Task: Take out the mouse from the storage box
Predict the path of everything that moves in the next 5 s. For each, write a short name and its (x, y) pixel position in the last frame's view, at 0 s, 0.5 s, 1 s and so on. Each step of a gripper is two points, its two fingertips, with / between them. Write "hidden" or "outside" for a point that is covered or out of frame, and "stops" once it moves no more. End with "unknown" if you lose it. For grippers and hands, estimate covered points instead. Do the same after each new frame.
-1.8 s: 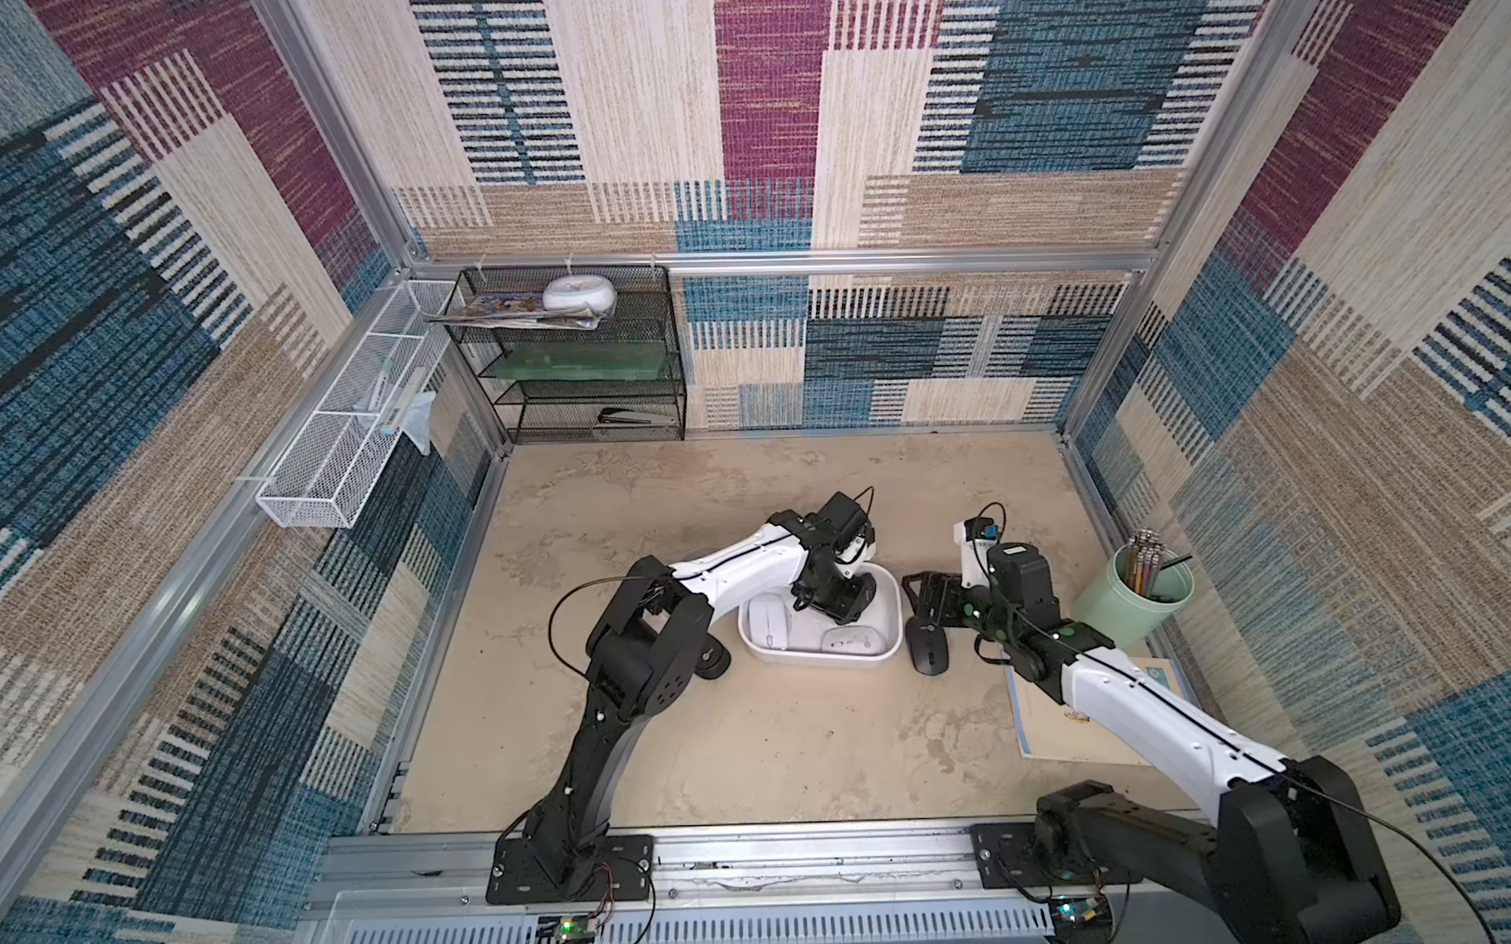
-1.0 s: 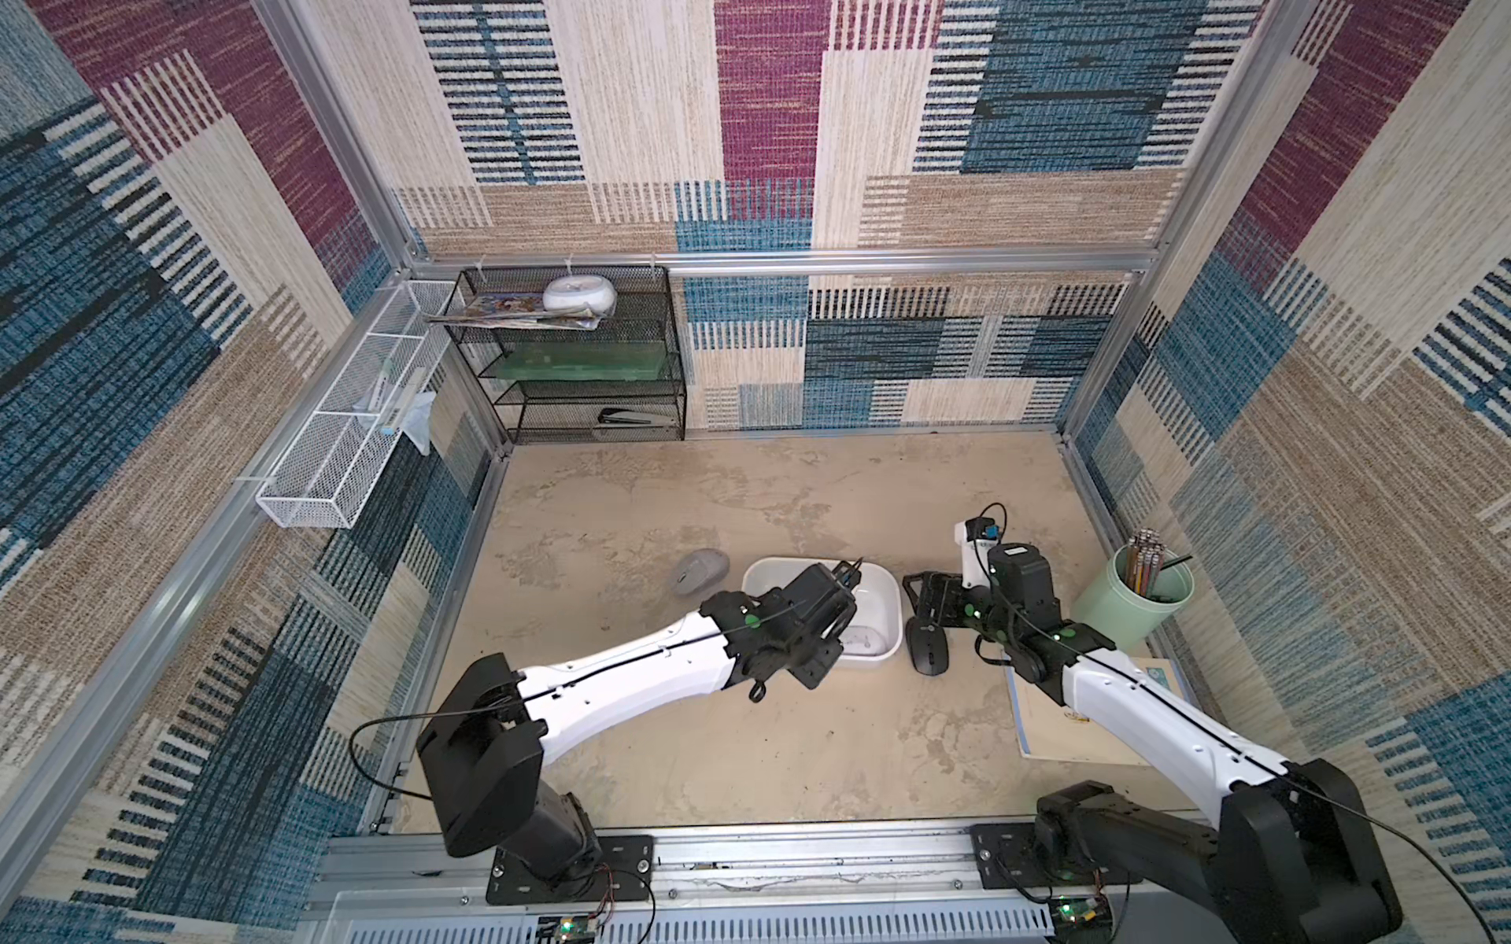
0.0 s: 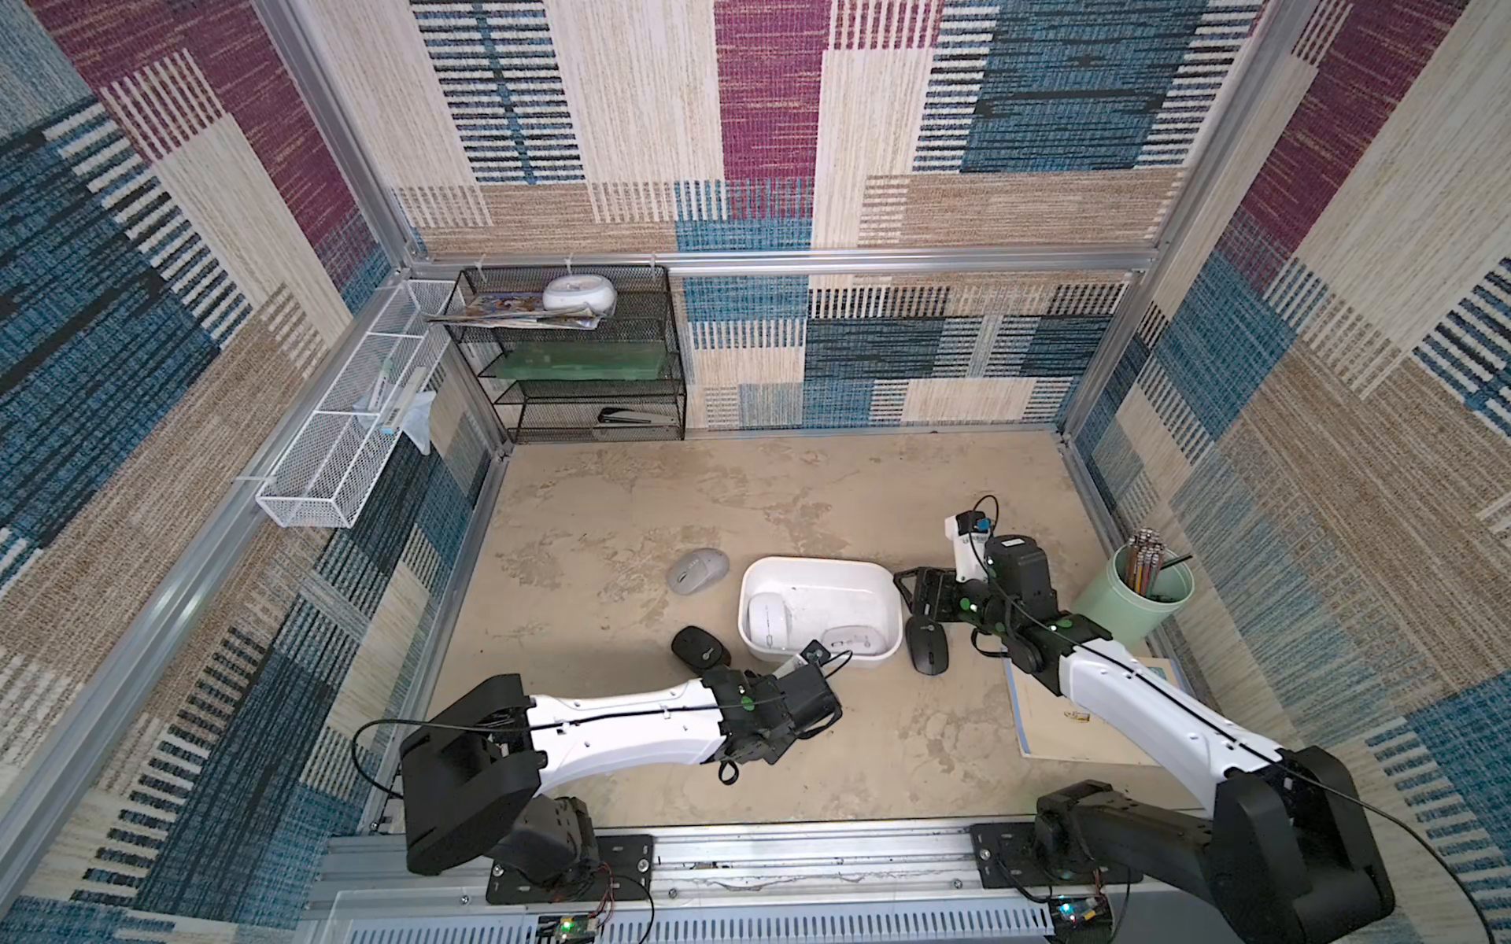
robot's left gripper: (759, 697)/(776, 714) (763, 703)/(784, 729) (765, 702)/(795, 742) (766, 688)/(810, 740) (685, 631)/(746, 647) (657, 635)/(718, 642) (644, 633)/(707, 638) stops
robot's right gripper: (895, 577)/(935, 579) (894, 573)/(933, 574) (895, 574)/(935, 576) (890, 576)/(930, 577) (821, 598)/(858, 583) (770, 612)/(806, 591) (752, 623)/(789, 601) (766, 619)/(805, 599) (760, 618)/(797, 601) (760, 617)/(805, 600) (755, 619)/(793, 606)

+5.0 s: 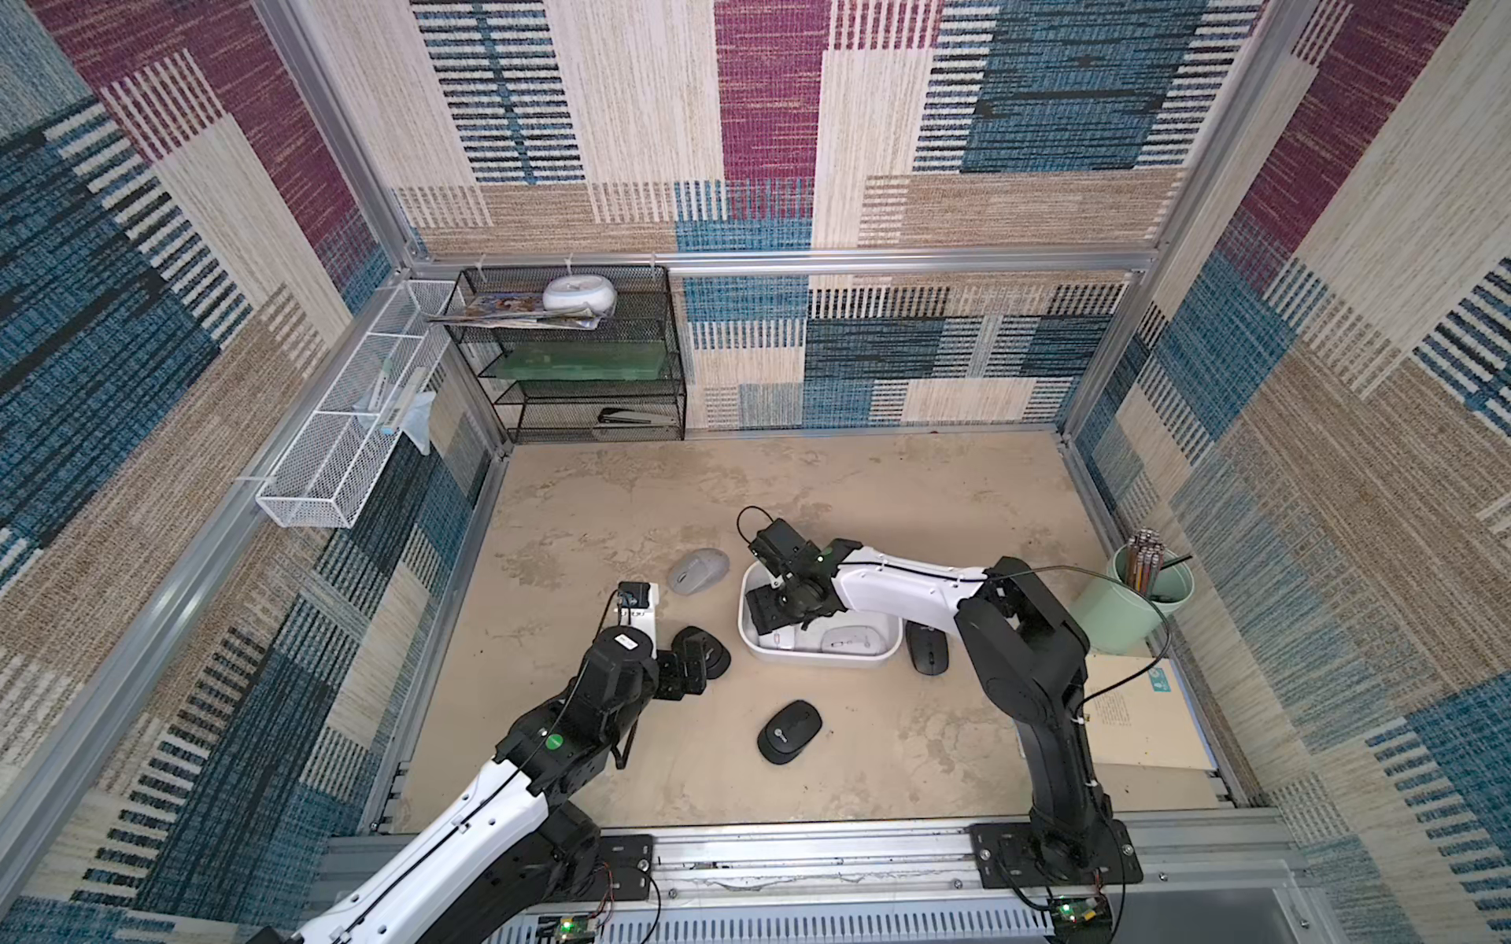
long white mouse: (767, 621) (774, 621) (785, 621) (800, 616) (830, 659) (852, 710) (859, 732) stops
robot's left gripper: (642, 633)/(705, 636) (640, 633)/(703, 637) (640, 633)/(703, 636) (640, 632)/(702, 636) (640, 632)/(702, 635) (640, 635)/(703, 637) (641, 636)/(704, 638) (643, 636)/(705, 640) (689, 606)/(748, 613) (779, 590)/(833, 613) (828, 615)/(871, 652)
robot's right gripper: (755, 620)/(794, 607) (759, 619)/(795, 605) (766, 621)/(797, 608) (778, 604)/(810, 591) (804, 648)/(836, 631) (829, 708)/(861, 690) (834, 728)/(866, 710) (834, 729)/(874, 709) (846, 666)/(899, 646) (890, 612)/(946, 605) (907, 608)/(962, 607)

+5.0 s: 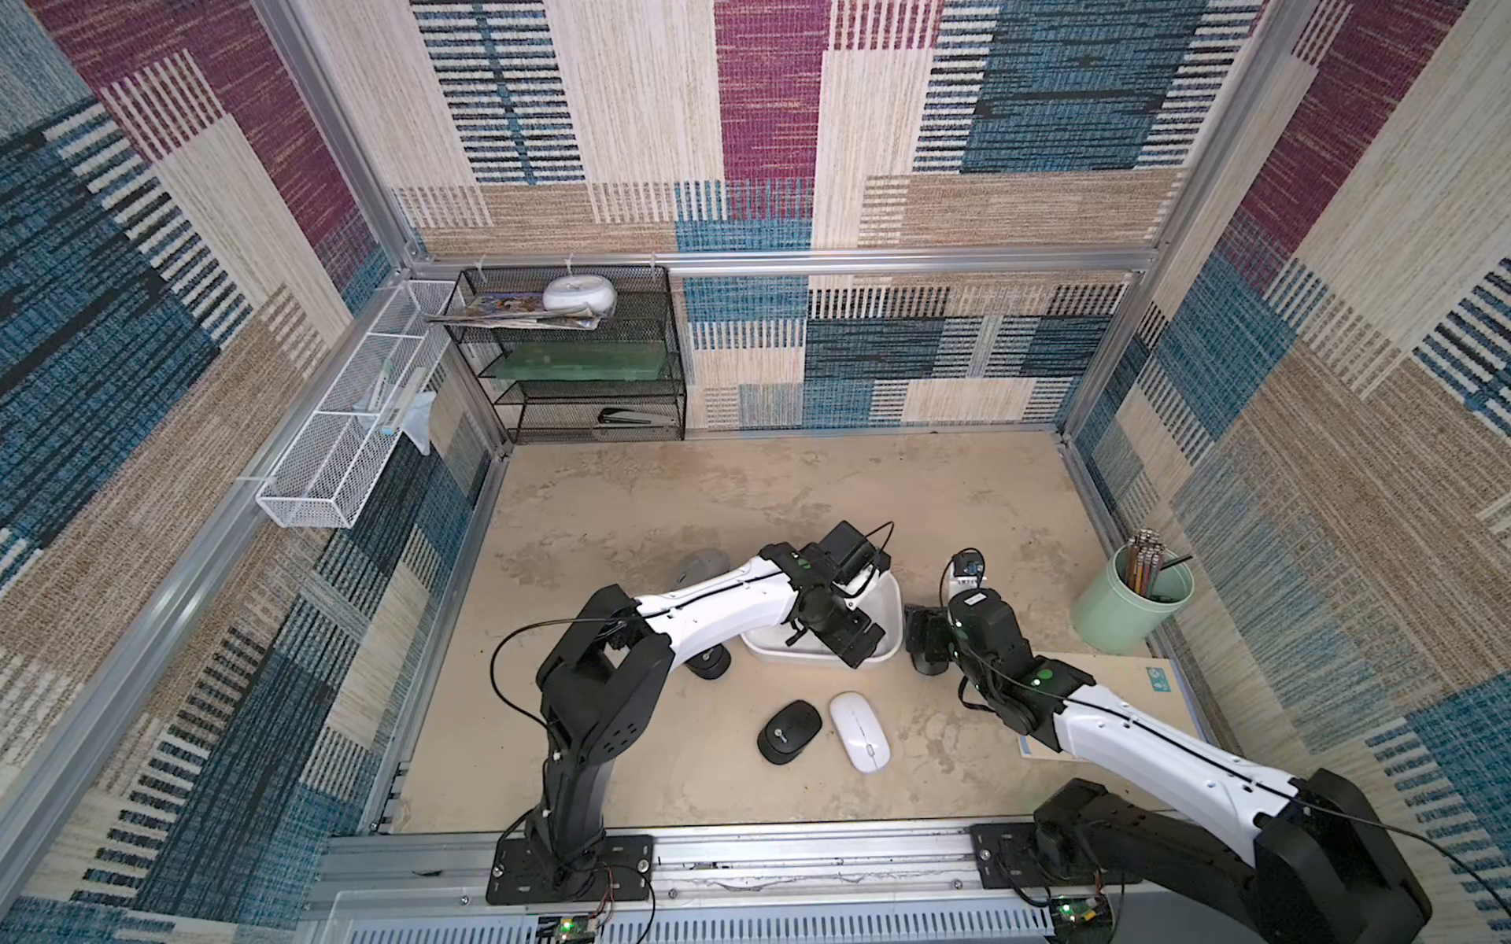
robot's left gripper: (829, 616)/(872, 653) (833, 621)/(870, 654) (822, 604)/(860, 632) (808, 615)/(851, 649) (817, 619)/(847, 641) (817, 610)/(847, 632) (849, 632)/(881, 660) (905, 701)/(933, 737) (913, 710)/(940, 746) (902, 695)/(941, 745) (838, 615)/(895, 663)
robot's right gripper: (908, 608)/(963, 607) (909, 606)/(965, 605) (909, 606)/(964, 605) (908, 607)/(963, 606) (910, 607)/(965, 607) (916, 604)/(973, 606) (949, 592)/(1007, 607) (984, 594)/(1039, 620) stops

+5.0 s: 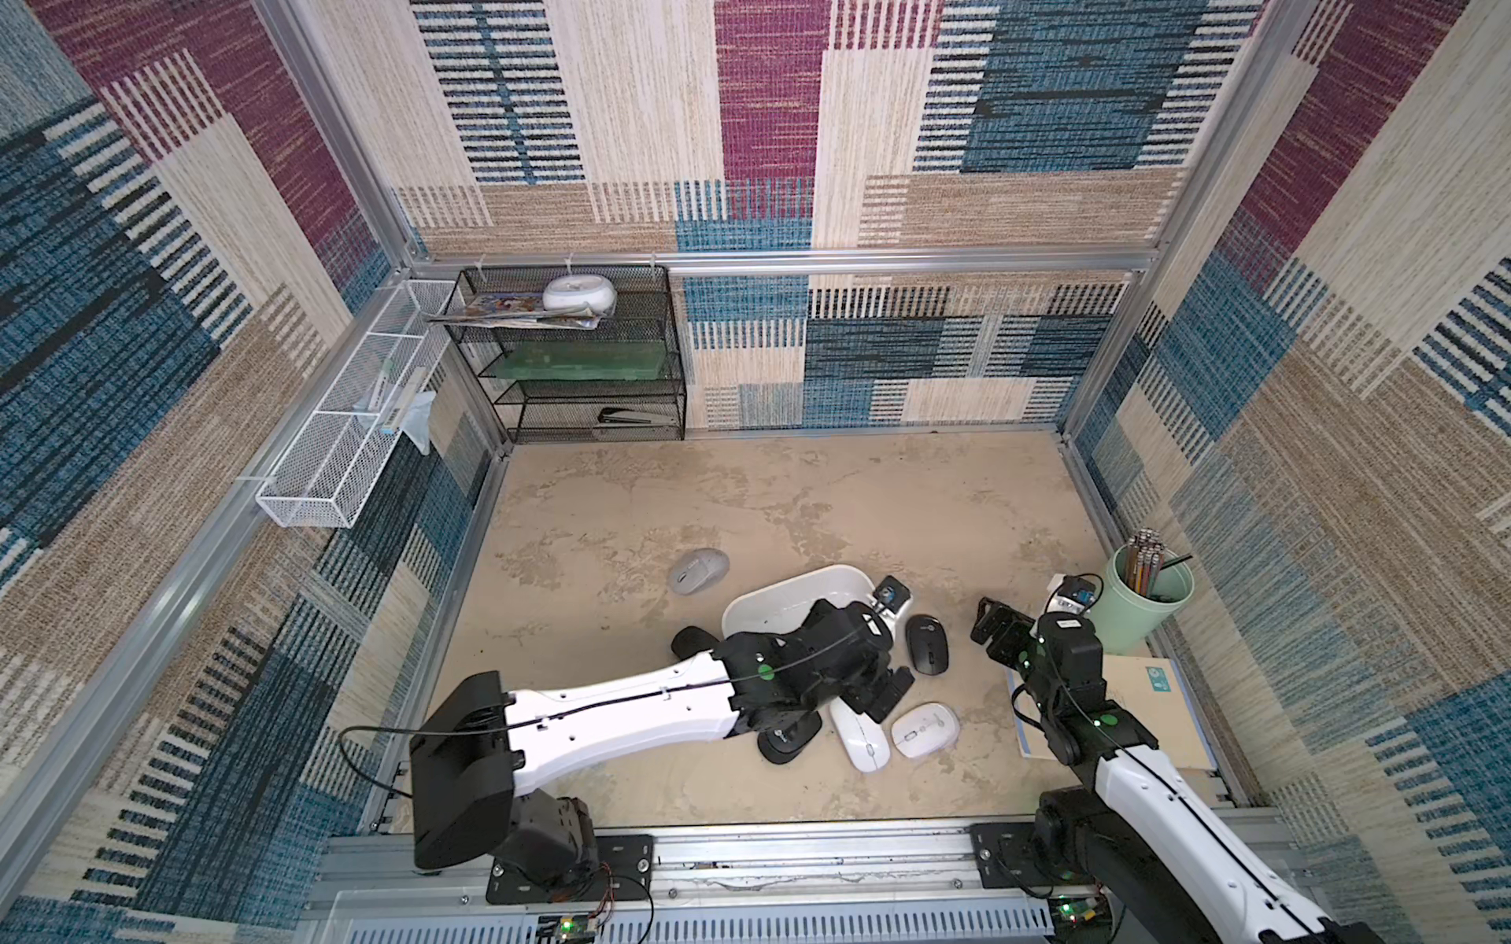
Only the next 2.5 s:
robot's left gripper: (848, 621)/(904, 671) (636, 574)/(704, 573) (556, 578)/(621, 566) stops
robot's right gripper: (984, 601)/(1037, 626) (971, 582)/(1028, 603) (955, 564)/(1018, 572) (959, 569)/(1024, 569) (974, 563)/(1040, 563) (982, 559)/(1044, 560)

